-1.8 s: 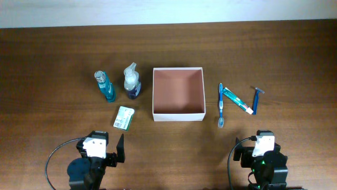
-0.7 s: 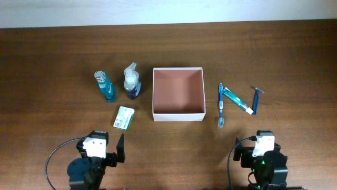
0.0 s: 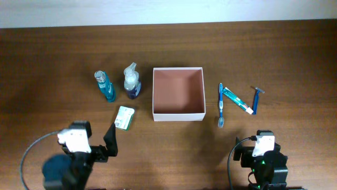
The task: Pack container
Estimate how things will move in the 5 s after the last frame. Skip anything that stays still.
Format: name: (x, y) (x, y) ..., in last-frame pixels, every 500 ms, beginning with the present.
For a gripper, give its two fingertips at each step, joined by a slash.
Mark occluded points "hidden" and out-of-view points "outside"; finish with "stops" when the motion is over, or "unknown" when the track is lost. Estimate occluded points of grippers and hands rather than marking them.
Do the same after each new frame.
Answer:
teal mouthwash bottle: (106, 87) (106, 87) (106, 87) (105, 87) (101, 89) (133, 88) (174, 86) (184, 84) (186, 82) stops
left gripper: (73, 125)/(114, 123) (74, 93)/(111, 93) (85, 79)/(111, 79) (95, 80)/(108, 79) (94, 82)/(104, 81) (127, 81)/(137, 82) (169, 80)/(179, 84) (176, 80)/(190, 86) (174, 80)/(194, 88) (151, 71)/(176, 80) (135, 69)/(157, 75)

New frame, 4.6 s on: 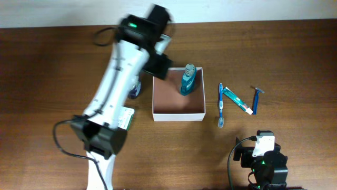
soap pump bottle: (132, 82) (132, 82) (132, 82) (132, 81) (135, 77) (150, 77) (163, 81) (165, 81) stops
left gripper: (140, 66)/(165, 75) (134, 69)/(154, 75) (128, 72)/(143, 75) (126, 72)/(138, 74) (130, 69)/(141, 71) (145, 69)/(156, 73) (158, 74)/(169, 78) (156, 69)/(171, 75) (154, 64)/(173, 72) (122, 80)/(145, 87) (110, 101)/(135, 107)

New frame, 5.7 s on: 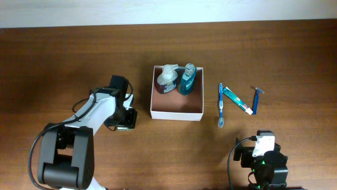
small green and white carton: (125, 119) (123, 108) hidden hidden hidden (169, 105) stops
left gripper: (116, 120)/(134, 122) (114, 109)/(132, 111) (139, 105)/(156, 101) (159, 108)/(174, 100) (162, 109)/(176, 103) (154, 104)/(172, 103) (105, 84)/(129, 93) (69, 82)/(100, 82) stops
right gripper: (237, 137)/(272, 137) (237, 137)/(272, 137) (237, 137)/(272, 137) (237, 137)/(272, 137) (237, 137)/(272, 137) (237, 137)/(272, 137) (237, 136)/(272, 137) (232, 132)/(263, 129) (221, 125)/(248, 117) (223, 118)/(256, 117) (220, 101)/(249, 105)

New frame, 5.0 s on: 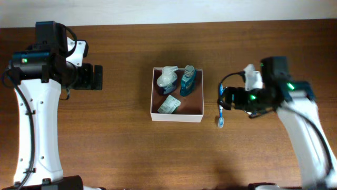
blue and white toothbrush: (221, 105) (221, 105) (221, 105) (221, 105) (209, 104) (190, 102) (171, 100) (175, 99) (176, 105) stops
right gripper: (220, 101)/(250, 105) (217, 102)/(241, 105) (215, 101)/(230, 103) (219, 100)/(224, 101) (209, 101)/(212, 101) (194, 103)/(196, 100) (179, 104)/(180, 100) (182, 100)/(184, 95) (203, 97)/(211, 87) (238, 89)/(255, 87) (232, 100)/(247, 99)

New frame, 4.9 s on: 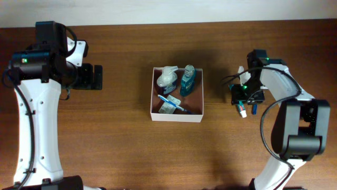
teal toothpaste tube: (237, 100) (236, 101) (217, 99) (199, 98) (178, 93) (184, 101) stops
right gripper: (232, 100)/(249, 99) (233, 99)/(240, 98) (216, 102)/(223, 99) (200, 105)/(206, 101) (181, 100)/(185, 95) (182, 103)/(187, 99) (219, 87)/(231, 82) (252, 84)/(267, 86) (255, 95)/(265, 97) (245, 98)/(250, 98) (223, 95)/(227, 94)

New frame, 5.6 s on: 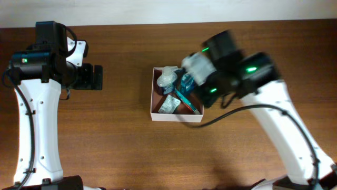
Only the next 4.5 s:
blue disposable razor: hidden (174, 95) (171, 110) stops
left gripper: (69, 81)/(101, 81) (69, 81)/(101, 81) (69, 81)/(101, 81) (69, 81)/(101, 81) (69, 81)/(101, 81) (69, 81)/(101, 81) (69, 81)/(101, 81) (69, 81)/(101, 81) (64, 92)/(99, 92) (57, 111)/(97, 111)
right gripper: (196, 92)/(199, 88) (175, 99)/(177, 95) (171, 105)/(179, 97) (199, 102)/(196, 85) (261, 77)/(287, 78) (258, 94)/(291, 98) (238, 122)/(273, 124) (230, 133)/(266, 134) stops

